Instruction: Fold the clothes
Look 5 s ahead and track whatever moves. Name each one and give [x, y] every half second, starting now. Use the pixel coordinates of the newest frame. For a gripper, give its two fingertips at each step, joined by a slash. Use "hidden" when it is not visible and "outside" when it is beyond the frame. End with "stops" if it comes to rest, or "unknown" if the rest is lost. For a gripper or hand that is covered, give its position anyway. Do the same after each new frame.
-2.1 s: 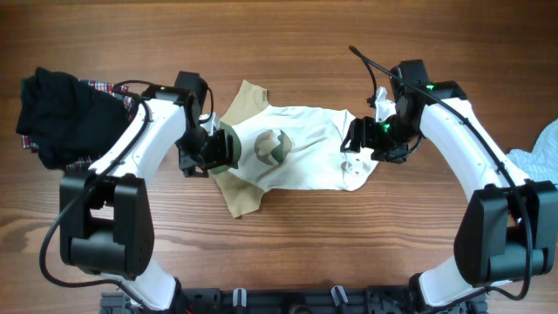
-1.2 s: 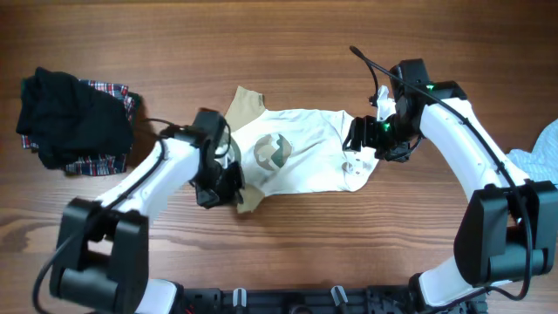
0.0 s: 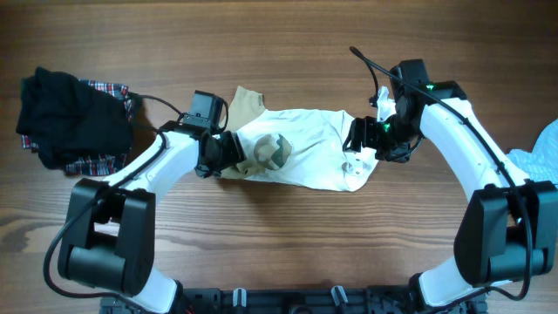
white baby onesie with tan sleeves: [294, 147] [294, 147] [294, 147] [294, 147] [294, 147] [295, 151] [294, 150] [293, 152] [290, 156] [288, 159] [287, 159]
robot's left gripper: [219, 166]/[242, 156] [250, 166]/[250, 166] [252, 155]/[252, 155] [251, 157]/[254, 157] [251, 163]/[253, 163] [251, 162]/[253, 163] [251, 162]/[253, 163] [251, 162]/[253, 163] [251, 163]/[253, 163] [230, 160]/[240, 161] [210, 92]/[235, 88]
robot's right gripper: [345, 149]/[375, 156] [345, 149]/[375, 157] [345, 149]/[375, 157] [350, 173]/[376, 179] [343, 187]/[344, 187] [344, 182]/[354, 185] [329, 195]/[348, 203] [346, 192]/[346, 192] [352, 163]/[378, 171] [348, 142]/[375, 147] [345, 145]/[373, 150]

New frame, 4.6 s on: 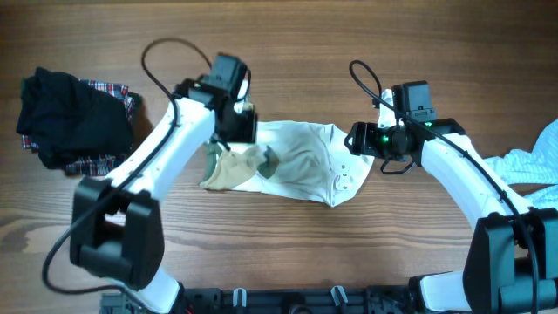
robot's left gripper: [230, 138]/[252, 139] [218, 91]/[241, 89] [235, 105]/[236, 105] [231, 113]/[231, 113] [235, 156]/[235, 156] [212, 159]/[225, 159] [236, 142]/[242, 142] [246, 181]/[246, 181] [245, 149]/[258, 151] [260, 181]/[260, 181] [245, 168]/[248, 168]
robot's right gripper: [347, 142]/[375, 146] [345, 146]/[373, 151] [345, 149]/[373, 153] [345, 149]/[373, 153] [345, 149]/[373, 153] [345, 148]/[374, 153] [346, 148]/[375, 153] [346, 149]/[375, 154] [346, 146]/[375, 151] [346, 147]/[375, 152] [336, 136]/[361, 135]

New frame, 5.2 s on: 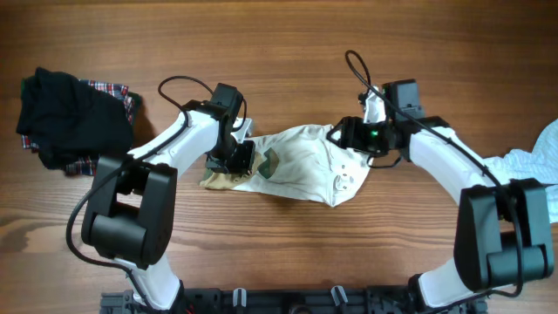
white baby onesie with tan sleeves: [291, 164] [291, 164] [291, 164] [291, 164] [292, 165] [293, 168] [295, 171] [295, 174] [294, 178] [292, 178] [285, 176]
robot's left gripper: [245, 172]/[247, 172] [245, 172]/[247, 172] [246, 169]/[248, 169] [246, 169]/[248, 169] [247, 168]/[248, 168] [247, 167]/[249, 167] [247, 167]/[249, 167] [247, 169]/[249, 169] [246, 171]/[248, 171] [246, 142]/[256, 143] [225, 154]/[230, 153]
robot's right gripper: [328, 137]/[346, 143] [288, 90]/[312, 116] [301, 97]/[319, 126] [300, 124]/[308, 139] [302, 135]/[303, 138] [320, 153]/[320, 153] [332, 147]/[346, 155] [342, 164]/[343, 165] [341, 185]/[342, 185] [316, 181]/[332, 186] [354, 170]/[362, 172]

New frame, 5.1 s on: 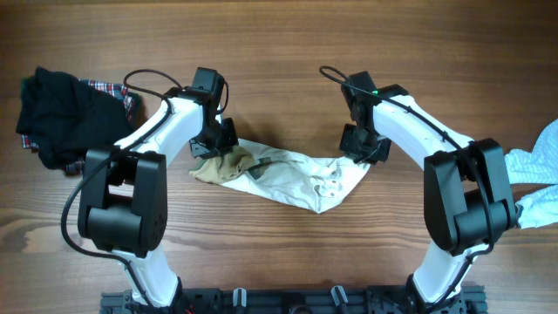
white baby onesie with tan sleeves: [283, 175] [283, 175] [283, 174] [290, 176] [303, 178] [316, 180] [324, 182] [325, 184] [325, 188] stops
robot's left gripper: [222, 154]/[228, 152] [218, 152]/[235, 146] [194, 165]/[222, 156] [234, 163]/[240, 161] [244, 161]/[245, 161] [315, 170]/[315, 170] [334, 185]/[360, 184] [278, 146]/[278, 146] [281, 158]/[282, 158] [284, 171]/[320, 162] [286, 196]/[320, 190]
robot's right gripper: [355, 159]/[363, 161] [344, 130]/[369, 137] [338, 131]/[364, 138] [341, 132]/[366, 138] [392, 126]/[418, 137] [388, 127]/[414, 138] [383, 126]/[408, 138] [348, 160]/[352, 160] [334, 199]/[340, 200] [325, 154]/[361, 155] [334, 153]/[373, 157]

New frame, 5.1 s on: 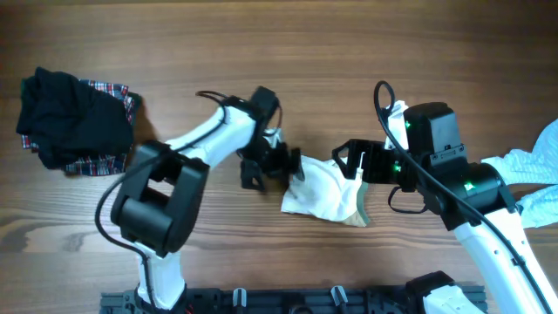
white baby onesie with tan sleeves: [326, 189] [327, 186] [329, 182] [329, 174] [327, 151] [231, 45] [76, 44] [52, 97] [57, 121] [55, 125] [53, 126]
robot's left gripper: [268, 190]/[304, 181] [307, 192]/[329, 187] [326, 180]/[326, 180] [310, 182]/[331, 175] [329, 158]/[330, 158] [238, 28]/[238, 28] [64, 28]/[64, 28] [46, 107]/[46, 107] [40, 166]/[41, 131] [49, 112]/[49, 112] [70, 110]/[76, 103]
robot's right gripper: [335, 154]/[374, 157] [338, 153]/[377, 156] [341, 156]/[381, 161] [342, 158]/[381, 162] [344, 157]/[384, 162] [345, 154]/[385, 160] [346, 156]/[386, 164] [346, 151]/[385, 162] [346, 151]/[385, 162] [345, 145]/[383, 157] [339, 150]/[375, 162]

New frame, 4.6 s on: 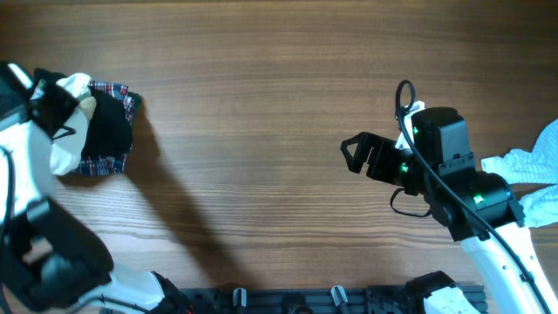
robot's left gripper: [62, 105]/[62, 105] [62, 112]/[78, 96] [135, 84]/[157, 74] [180, 101]/[235, 112] [179, 101]/[235, 112] [178, 101]/[234, 112] [178, 101]/[234, 112] [178, 101]/[234, 112] [151, 131]/[203, 140] [174, 180]/[217, 189] [179, 180]/[222, 191]
robot's right gripper: [344, 146]/[382, 157] [339, 150]/[375, 162] [353, 138]/[394, 147] [447, 93]/[499, 113] [436, 103]/[486, 123] [445, 166]/[497, 183] [408, 181]/[449, 192] stops

